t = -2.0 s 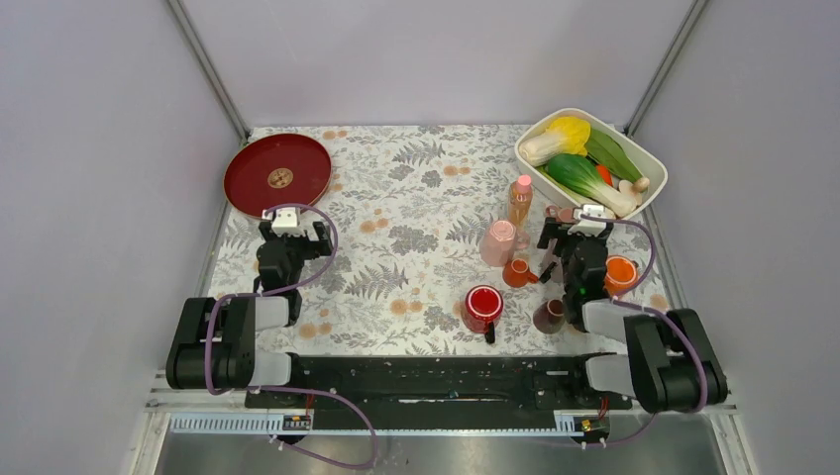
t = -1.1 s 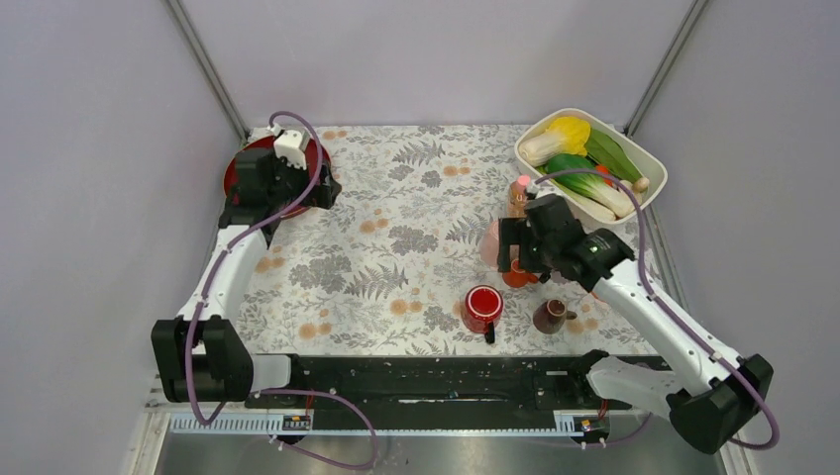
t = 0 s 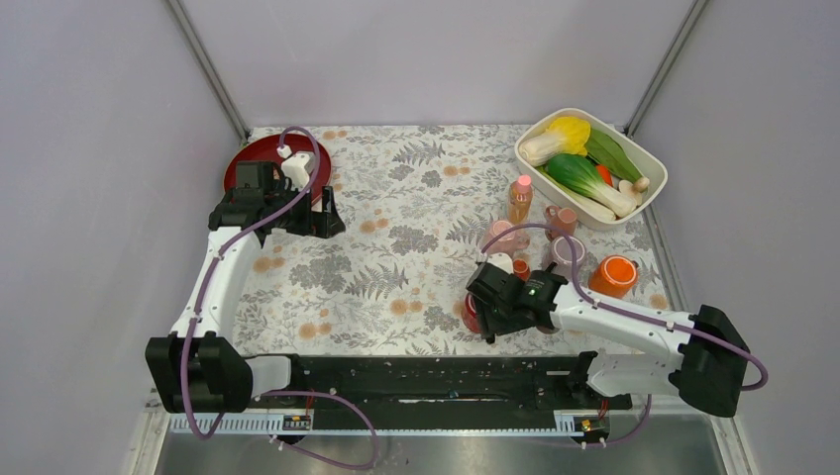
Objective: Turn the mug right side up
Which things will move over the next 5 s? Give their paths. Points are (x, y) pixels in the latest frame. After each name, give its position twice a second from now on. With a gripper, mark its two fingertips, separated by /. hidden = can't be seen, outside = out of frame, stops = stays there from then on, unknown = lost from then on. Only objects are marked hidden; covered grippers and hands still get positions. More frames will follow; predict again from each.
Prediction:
red mug with black handle: (482, 310) (479, 302) (435, 267) (407, 217) (398, 168) (395, 159) (377, 159) (363, 165) (302, 188) (273, 196) (273, 192)
robot's left gripper: (312, 221)/(344, 226) (313, 221)/(344, 226) (321, 223)/(349, 227) (310, 162)/(338, 184) (349, 163)/(356, 159) (362, 166)/(363, 169) (372, 163)/(370, 164) (372, 164)/(373, 164) (331, 191)/(334, 191) (289, 192)/(291, 192) (284, 195)/(286, 196)
robot's right gripper: (483, 331)/(505, 325) (484, 321)/(488, 320) (455, 304)/(460, 302) (404, 243)/(408, 241) (403, 201)/(406, 199) (400, 197)/(402, 195) (382, 196)/(385, 194) (367, 204)/(384, 194) (381, 218)/(410, 206) (393, 236)/(423, 224) (394, 243)/(425, 231)

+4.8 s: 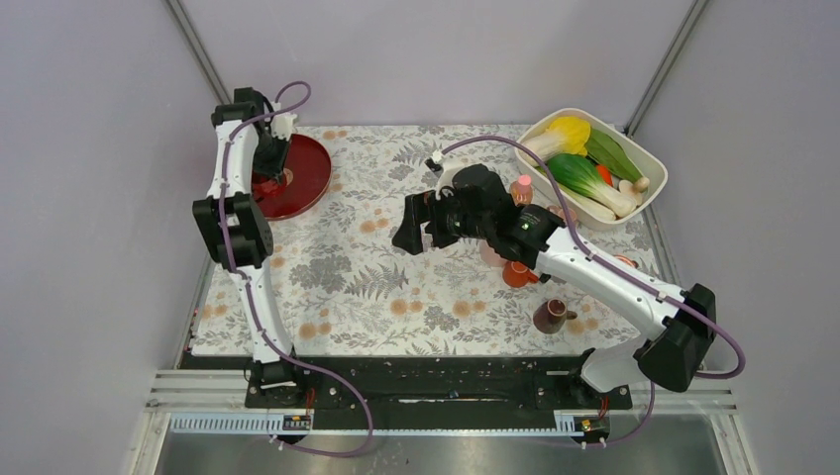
pale pink mug: (499, 243) (499, 243) (499, 243) (499, 243) (497, 244) (478, 251) (455, 258) (446, 258) (446, 258) (446, 250) (450, 239)
robot's left gripper: (279, 182)/(281, 183) (286, 200)/(287, 201) (273, 180)/(297, 187) (277, 150)/(306, 162) (290, 176)/(317, 186) (289, 176)/(316, 187) (289, 176)/(316, 187) (290, 176)/(317, 187) (288, 177)/(315, 188) (289, 176)/(316, 188) (307, 185)/(333, 194)
robot's right gripper: (393, 241)/(424, 229) (393, 243)/(424, 232) (408, 244)/(442, 232) (494, 257)/(518, 225) (506, 252)/(522, 222) (493, 254)/(504, 237) (452, 268)/(470, 249) (471, 277)/(484, 252) (468, 270)/(474, 255) (461, 263)/(464, 258) (454, 251)/(457, 248)

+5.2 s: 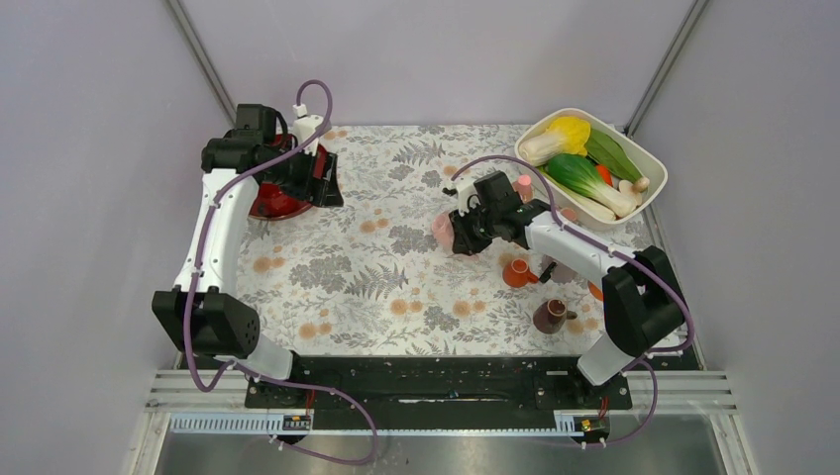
pale pink mug: (453, 232) (448, 232) (437, 246) (427, 241) (413, 238) (413, 240) (408, 249) (391, 217) (303, 176) (253, 164) (239, 172)
robot's left gripper: (317, 193)/(342, 202) (323, 195)/(347, 203) (325, 195)/(349, 203) (362, 187)/(390, 195) (399, 196)/(426, 204) (396, 215)/(415, 224) (401, 240)/(405, 242) (381, 209)/(385, 210) (292, 175)/(297, 175) (227, 157)/(232, 155) (224, 179)/(228, 177)
robot's right gripper: (453, 250)/(457, 247) (448, 252)/(451, 250) (447, 270)/(448, 266) (442, 256)/(441, 252) (432, 249)/(430, 246) (433, 248)/(431, 245) (431, 248)/(429, 246) (437, 250)/(422, 226) (433, 251)/(429, 221) (430, 265)/(435, 230) (418, 268)/(430, 231)

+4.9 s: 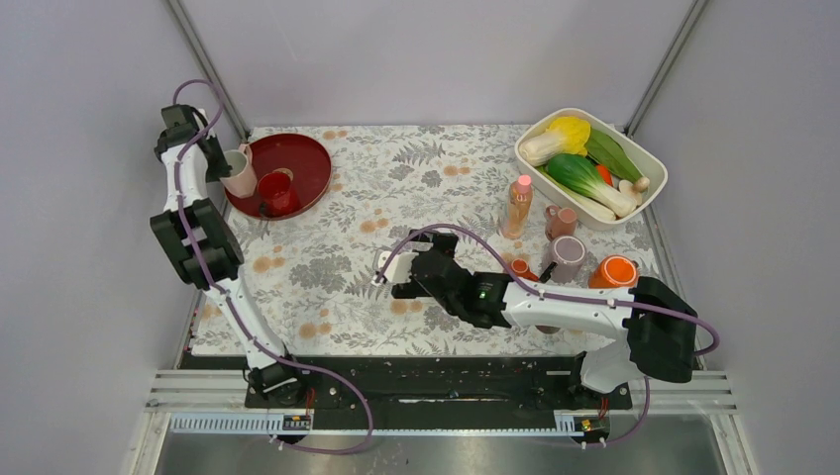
small orange mug: (517, 273) (517, 273) (517, 273) (517, 273) (517, 273) (512, 276) (485, 293) (480, 295) (479, 292) (478, 284) (443, 224)
robot's left gripper: (222, 177)/(227, 176) (226, 178)/(230, 177) (230, 185)/(234, 184) (221, 189)/(243, 180) (206, 174)/(241, 165) (224, 193)/(260, 186) (228, 195)/(263, 188) (231, 196)/(265, 189) (230, 192)/(265, 185) (230, 189)/(264, 182) (274, 171)/(304, 168)
robot's right gripper: (419, 267)/(430, 231) (419, 273)/(430, 236) (420, 269)/(433, 232) (444, 254)/(471, 225) (496, 251)/(533, 244) (493, 267)/(524, 264) (466, 286)/(495, 282) (486, 304)/(510, 293) (482, 305)/(499, 295) (488, 298)/(490, 297) (448, 250)/(449, 249)

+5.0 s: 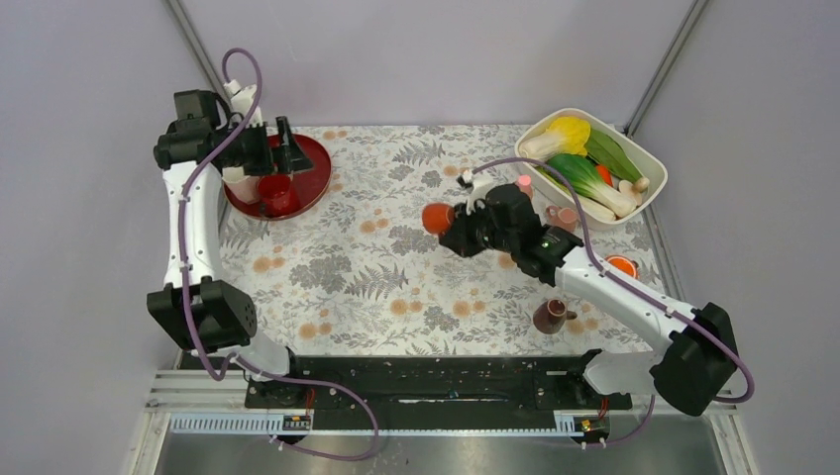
small orange mug: (440, 219) (408, 145) (396, 146) (388, 147) (344, 139) (311, 173) (308, 180) stops
robot's left gripper: (285, 167)/(313, 164) (366, 161)/(376, 163) (389, 152)/(391, 152) (395, 147)/(395, 147) (353, 139)/(356, 139) (321, 175)/(323, 176) (317, 184)/(322, 185) (305, 177)/(324, 178) (312, 151)/(333, 152) (328, 159)/(347, 159) (333, 158)/(351, 157)
robot's right gripper: (442, 239)/(443, 238) (400, 170)/(401, 169) (385, 176)/(386, 175) (374, 186)/(392, 173) (392, 224)/(421, 211) (409, 238)/(439, 224) (413, 243)/(444, 230) (440, 238)/(475, 222) (532, 244)/(562, 252) (549, 255)/(568, 269) (554, 265)/(558, 268)

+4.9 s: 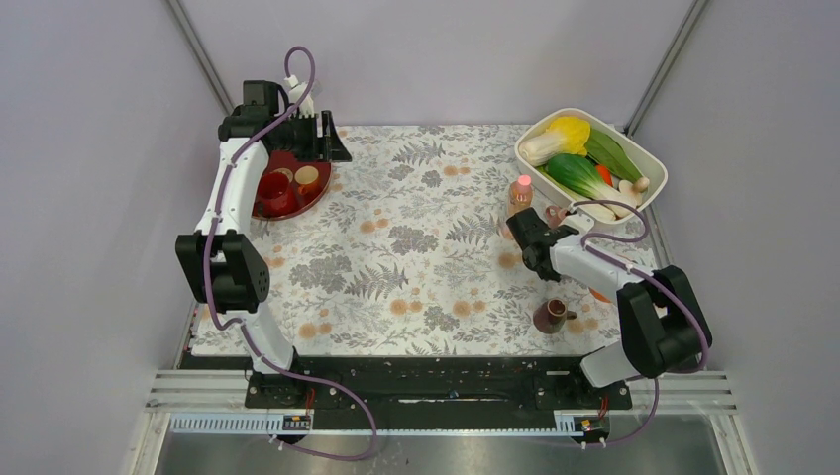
mauve mug with black handle: (564, 258) hidden (584, 161) (486, 132) (428, 122) (407, 122) (354, 116) hidden hidden hidden hidden
robot's left gripper: (333, 158)/(351, 157) (334, 159)/(351, 158) (350, 149)/(374, 153) (376, 143)/(389, 153) (391, 127)/(398, 128) (405, 123)/(405, 123) (367, 119)/(370, 119) (320, 129)/(322, 130) (320, 139)/(322, 140) (309, 154)/(311, 156) (313, 164)/(315, 165)
robot's right gripper: (554, 266)/(558, 268) (555, 250)/(559, 253) (576, 205)/(581, 207) (492, 144)/(496, 144) (428, 152)/(431, 152) (408, 148)/(411, 148) (407, 169)/(438, 174) (418, 197)/(451, 201) (417, 216)/(451, 217) (417, 222)/(451, 222) (416, 226)/(450, 226)

